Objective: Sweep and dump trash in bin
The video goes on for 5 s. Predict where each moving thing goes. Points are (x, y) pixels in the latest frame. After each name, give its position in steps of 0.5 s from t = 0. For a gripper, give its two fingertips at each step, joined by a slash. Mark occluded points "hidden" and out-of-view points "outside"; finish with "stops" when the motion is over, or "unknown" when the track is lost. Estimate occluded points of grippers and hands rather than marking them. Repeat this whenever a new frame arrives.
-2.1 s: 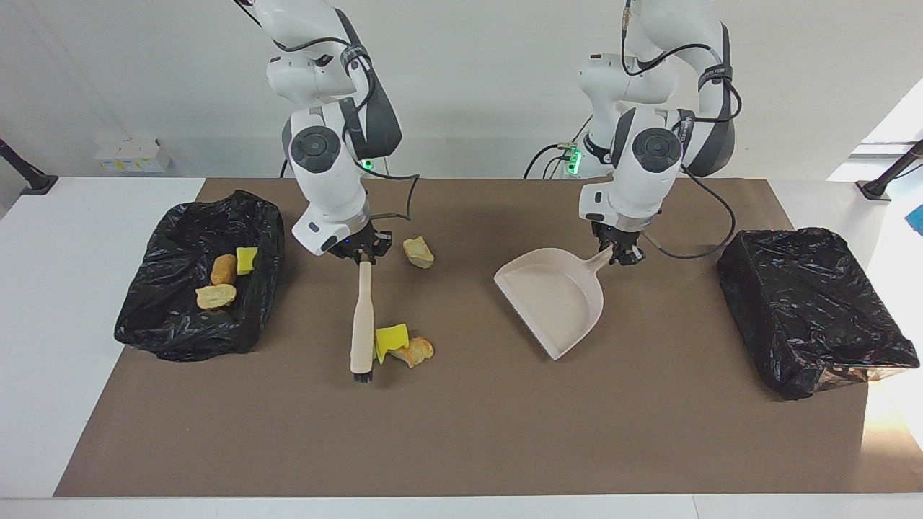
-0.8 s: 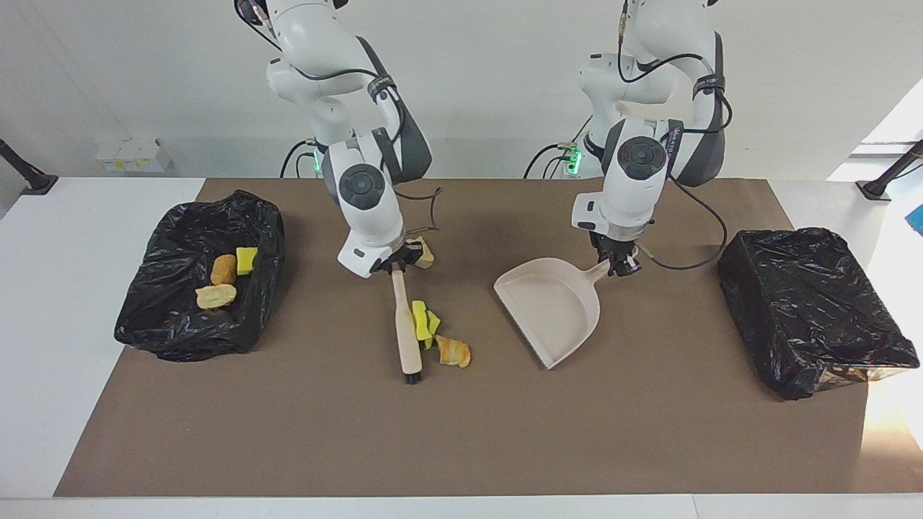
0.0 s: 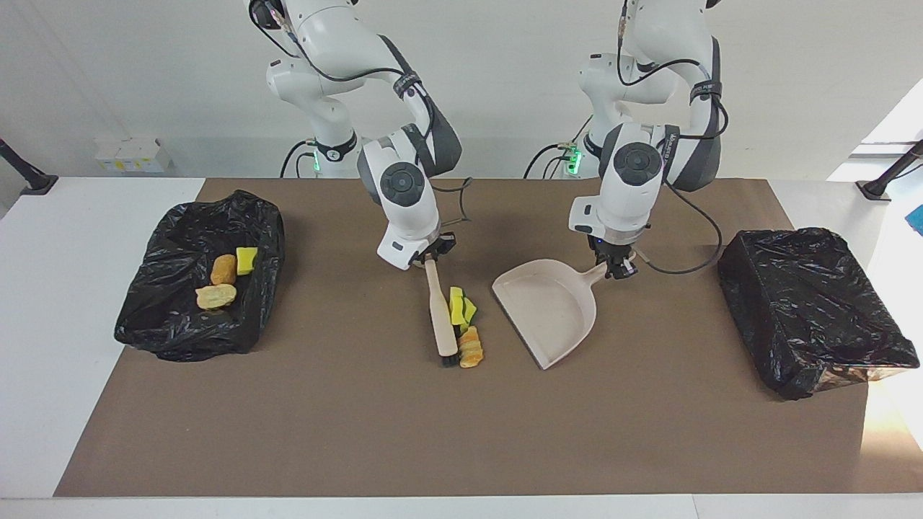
beige hand brush: (441, 311) (441, 311) (497, 275) (510, 259) (505, 246) (480, 234) (419, 241) (392, 242) (415, 242) (445, 241) (485, 233)
beige dustpan: (551, 307) (544, 307) (544, 307) (542, 313) (538, 324) (542, 319) (549, 294) (546, 277) (535, 271) (525, 267) (529, 274)
yellow-green sponge piece: (457, 306) (457, 306) (520, 280) (543, 285) (537, 301) (523, 297) (531, 272) (529, 255) (518, 251) (509, 248) (525, 257)
yellow-green sponge piece: (467, 311) (467, 311) (527, 275) (543, 271) (545, 270) (544, 275) (551, 265) (549, 249) (537, 244) (527, 240) (540, 255)
orange croissant piece: (470, 346) (470, 346) (536, 322) (547, 321) (544, 332) (547, 327) (550, 304) (546, 287) (535, 280) (526, 276) (528, 285)
pale bread chunk: hidden hidden (418, 252) (418, 252) (418, 252) (418, 252) (418, 252) (423, 253) (438, 254) (462, 254) (507, 254)
robot's left gripper: (597, 268)/(605, 278) (594, 270)/(602, 280) (595, 271)/(603, 281) (595, 273)/(602, 284) (595, 290)/(603, 300) (596, 286)/(603, 297) (618, 265)/(623, 276) (602, 252)/(606, 264) (580, 238)/(584, 249) (578, 239)/(583, 249) (580, 250)/(585, 260)
robot's right gripper: (424, 261)/(434, 259) (427, 260)/(437, 258) (471, 235)/(481, 231) (481, 221)/(490, 216) (469, 192)/(479, 188) (453, 195)/(463, 192) (398, 196)/(408, 195) (377, 195)/(387, 195) (381, 194)/(391, 193) (441, 203)/(450, 202) (475, 197)/(485, 194)

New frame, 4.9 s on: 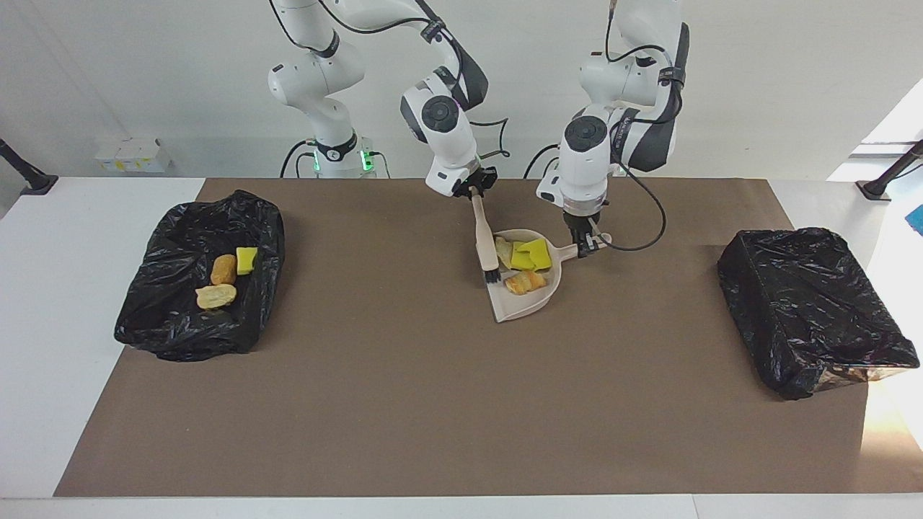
beige hand brush: (485, 235) (487, 228) (471, 218) (456, 208) (474, 196) (491, 195) (497, 199) (500, 199) stops
beige dustpan: (526, 272) (539, 281) (565, 275) (597, 269) (680, 263) (779, 257) (843, 262) (863, 276) (877, 262) (884, 257) (875, 263)
yellow-green sponge piece: (522, 255) (536, 265) (562, 259) (594, 252) (677, 248) (773, 241) (835, 244) (829, 267) (827, 271) (828, 272) (815, 294)
yellow-green sponge piece: (537, 252) (551, 264) (580, 259) (614, 253) (698, 250) (797, 240) (861, 241) (855, 263) (842, 275) (840, 279) hidden
orange croissant piece: (525, 283) (539, 292) (566, 288) (598, 283) (681, 278) (782, 270) (847, 273) (829, 300) (824, 308) stops
pale bread chunk: (505, 252) (516, 260) (540, 253) (569, 245) (650, 238) (743, 234) (802, 242) (797, 267) (799, 273) stops
robot's left gripper: (577, 247)/(582, 257) (595, 260)/(600, 270) (619, 262)/(624, 274) (659, 247)/(665, 259) (742, 250)/(749, 262) (857, 230)/(866, 242) outside outside outside outside outside
robot's right gripper: (472, 198)/(481, 195) (472, 188)/(481, 185) (450, 173)/(460, 170) (446, 168)/(456, 165) (464, 154)/(473, 153) (482, 159)/(491, 157) (487, 161)/(496, 161) (491, 161)/(499, 160) (492, 163)/(504, 161) (484, 164)/(500, 163) (412, 155)/(440, 157)

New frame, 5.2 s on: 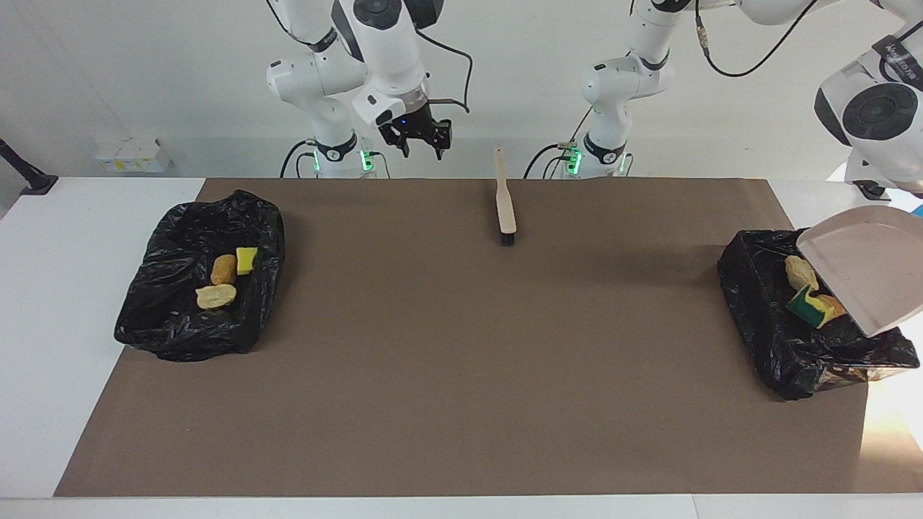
beige dustpan: (870, 265) (746, 269) (664, 277) (614, 286) (590, 314) (562, 335) (537, 349) (527, 345) (532, 347) stops
robot's left gripper: outside (822, 218)/(833, 231) (720, 230)/(728, 242) (661, 236)/(673, 246) (612, 244)/(628, 249) (560, 268)/(575, 270) (529, 289)/(543, 290) (518, 291)/(531, 292) (520, 284)/(554, 282) (562, 288)/(603, 281) (624, 287)/(669, 281)
robot's right gripper: (379, 153)/(419, 156) (322, 154)/(370, 159) (304, 168)/(354, 172) (288, 171)/(339, 173) (286, 171)/(337, 173) (267, 174)/(318, 177) (252, 179)/(303, 180) (254, 177)/(304, 178) (255, 173)/(305, 175) (249, 173)/(299, 176) (247, 174)/(297, 177)

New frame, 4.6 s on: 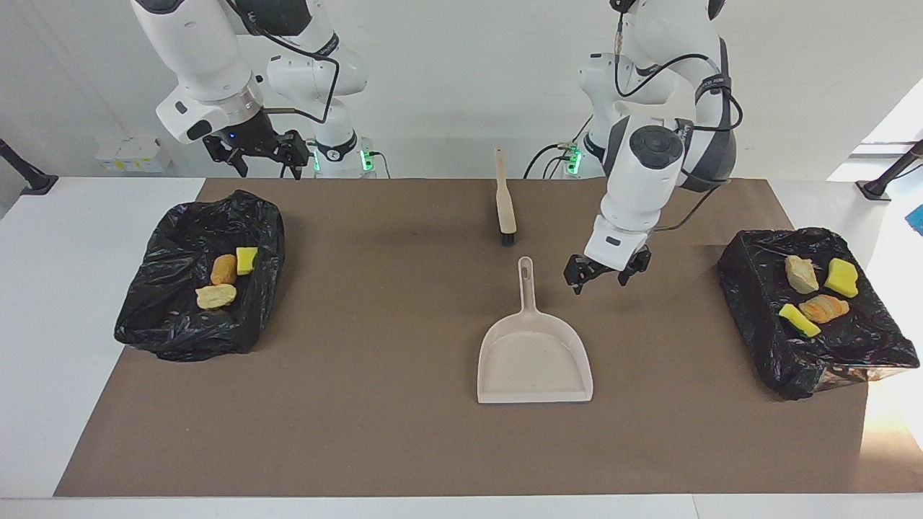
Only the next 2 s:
robot's left gripper: (576, 290)/(617, 282) (648, 284)/(693, 279) (706, 252)/(755, 251) (697, 229)/(746, 229) (690, 204)/(739, 207)
robot's right gripper: (247, 173)/(297, 176) (246, 174)/(296, 177) (232, 183)/(282, 186) stops

